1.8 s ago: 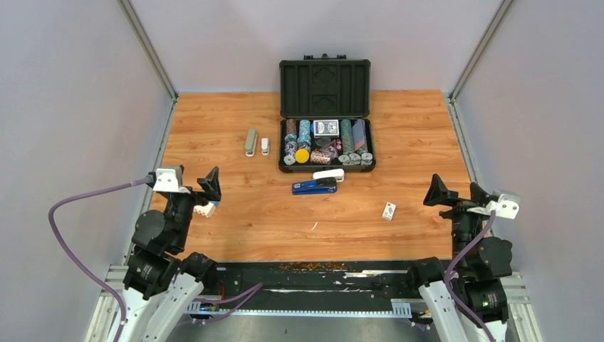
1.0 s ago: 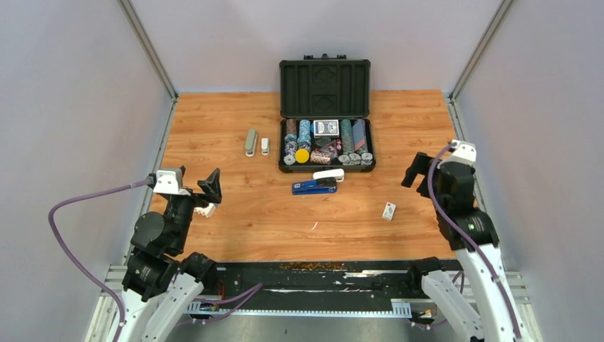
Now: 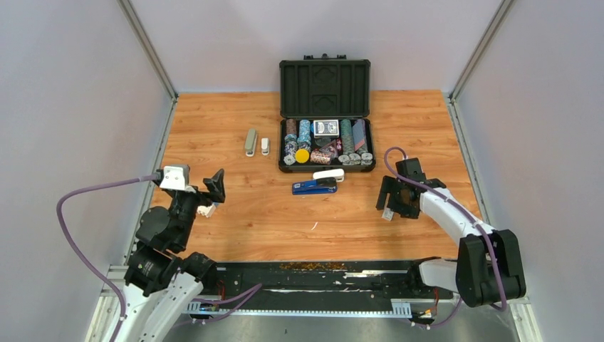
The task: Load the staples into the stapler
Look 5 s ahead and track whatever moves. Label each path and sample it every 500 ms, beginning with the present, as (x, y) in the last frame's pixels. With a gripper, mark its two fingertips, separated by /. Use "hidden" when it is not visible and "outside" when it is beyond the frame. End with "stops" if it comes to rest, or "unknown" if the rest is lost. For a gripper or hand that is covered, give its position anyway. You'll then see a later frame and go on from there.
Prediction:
small white staple box: (389, 211) (385, 212) (365, 215) (335, 216) hidden hidden (321, 220) (321, 220) (321, 219) hidden hidden
robot's left gripper: (190, 166)/(222, 169) (206, 165)/(236, 171) (219, 167)/(248, 177) (242, 178)/(267, 187) (254, 193)/(275, 200) (272, 207)/(291, 214) (285, 209)/(304, 215) (285, 210)/(303, 214) (291, 213)/(305, 215) (296, 212)/(309, 214) (300, 212)/(311, 212)
robot's right gripper: (379, 207)/(401, 214) (381, 209)/(395, 212) (359, 211)/(368, 210) (313, 222)/(322, 216) (320, 228)/(331, 219) (336, 221)/(348, 214) (328, 221)/(347, 211) (328, 226)/(347, 215) (327, 222)/(346, 210) (319, 223)/(332, 202) (322, 226)/(326, 209)

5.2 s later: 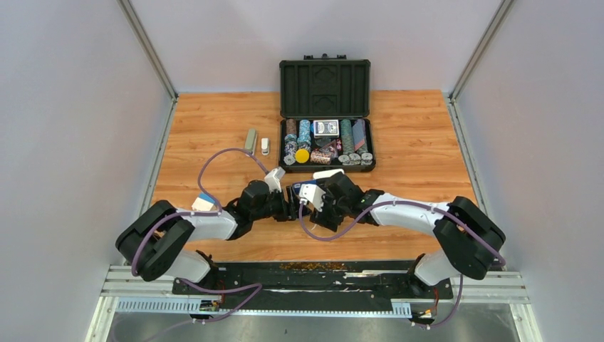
robot's left gripper: (301, 212)/(312, 211) (301, 211)/(310, 208) (299, 212)/(306, 208) (302, 214)/(307, 210) (307, 219)/(310, 213) (310, 220)/(313, 214) (312, 220)/(316, 215) (315, 221)/(318, 215) (307, 225)/(311, 218) (303, 221)/(308, 216) (305, 203)/(319, 208)
robot's right gripper: (320, 224)/(324, 208) (320, 222)/(323, 208) (318, 223)/(321, 211) (314, 225)/(316, 216) (312, 225)/(314, 217) (312, 226)/(314, 218) (312, 226)/(314, 218) (310, 228)/(312, 217) (310, 227)/(314, 211) (318, 220)/(328, 204) (333, 219)/(348, 209)

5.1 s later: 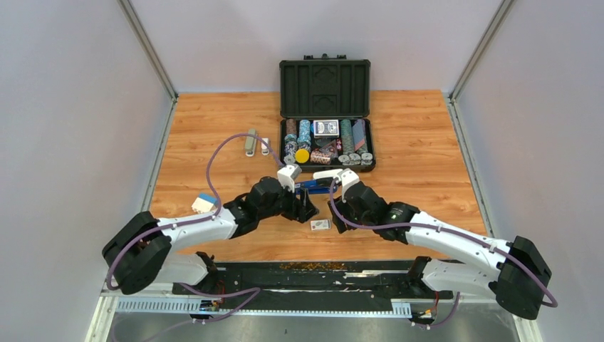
robot's left gripper: (303, 205)/(318, 211) (303, 214)/(316, 230) (312, 218)/(321, 234) (316, 225)/(321, 237) (316, 226)/(321, 236) stops
robot's right gripper: (334, 220)/(349, 211) (339, 217)/(355, 213) (342, 217)/(356, 215) (332, 218)/(344, 216) (328, 222)/(334, 220) (328, 221)/(331, 220) (330, 220)/(332, 219) (329, 220)/(330, 219) (342, 217)/(342, 217) (333, 219)/(338, 217) (330, 223)/(333, 222)

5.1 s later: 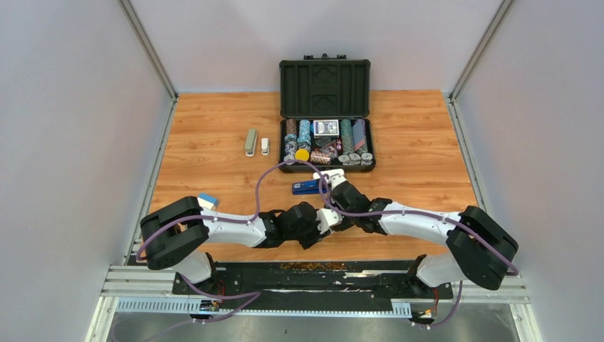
robot's left gripper: (318, 231)/(321, 240) (316, 230)/(320, 239) (316, 231)/(320, 241) (311, 227)/(321, 247) (314, 223)/(322, 242) (319, 224)/(326, 240) (321, 228)/(325, 237) (321, 230)/(324, 239) (314, 228)/(321, 246) (309, 200)/(324, 224) (312, 165)/(328, 186)
robot's right gripper: (330, 223)/(333, 222) (331, 222)/(332, 222) (341, 217)/(342, 217) (340, 219)/(341, 219) (340, 220)/(340, 220) (339, 220)/(340, 219) (341, 220)/(341, 219) (345, 219)/(346, 218) (345, 220)/(347, 219) (342, 212)/(366, 203) (362, 203)/(391, 198)

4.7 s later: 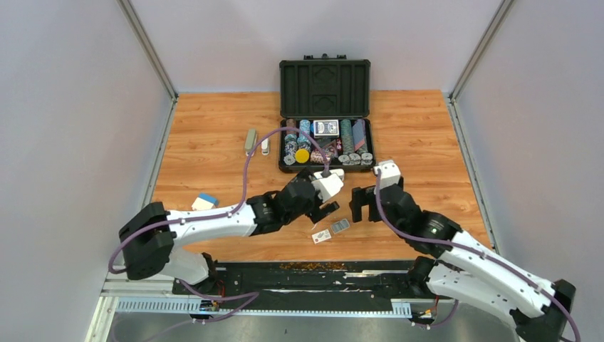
blue stapler: hidden (314, 187) (314, 187) (314, 190) (312, 198) (311, 200) (311, 203) (312, 204) (318, 204) (326, 218) (330, 222)
robot's left gripper: (309, 180)/(326, 203) (318, 167)/(331, 189) (322, 172)/(330, 193) (322, 181)/(327, 191) (318, 189)/(322, 197) (316, 191)/(323, 204) (322, 193)/(326, 200) (319, 194)/(322, 201) (318, 197)/(320, 206) (326, 211)/(325, 220) (326, 214)/(325, 224)
robot's right gripper: (351, 204)/(380, 196) (363, 205)/(392, 200) (361, 206)/(390, 200) (361, 206)/(390, 200) (359, 208)/(388, 202) (356, 209)/(384, 202) (353, 211)/(380, 203) (344, 216)/(367, 203) (335, 222)/(352, 198) (329, 227)/(339, 199) (326, 225)/(328, 213)

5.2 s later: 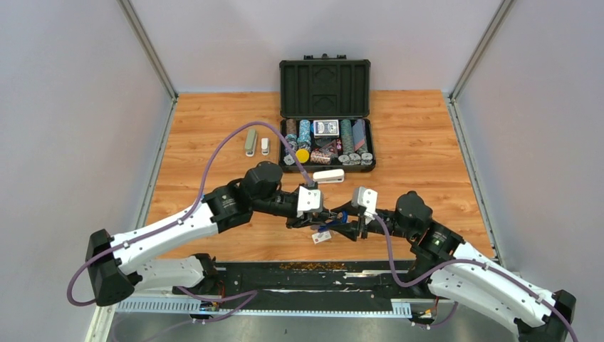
blue stapler: (330, 222) (330, 209) (324, 188) (327, 180) (330, 176) (347, 156) (349, 155) (341, 172) (338, 181) (334, 186) (334, 187)
robot's left gripper: (326, 212)/(325, 222) (310, 195)/(312, 205) (285, 171)/(288, 175) (286, 175)/(287, 174) (290, 179)/(290, 176) (288, 182)/(288, 178) (288, 171)/(289, 171) (275, 141)/(290, 157) (304, 162)/(311, 186) (323, 175)/(325, 196) (327, 183)/(328, 193)
robot's right gripper: (327, 224)/(330, 211) (331, 212)/(335, 200) (342, 190)/(347, 181) (350, 175)/(356, 168) (350, 166)/(356, 160) (371, 142)/(378, 136) (372, 144)/(378, 137) (358, 160)/(363, 152) (353, 169)/(357, 159) (348, 175)/(352, 165) (348, 176)/(350, 166)

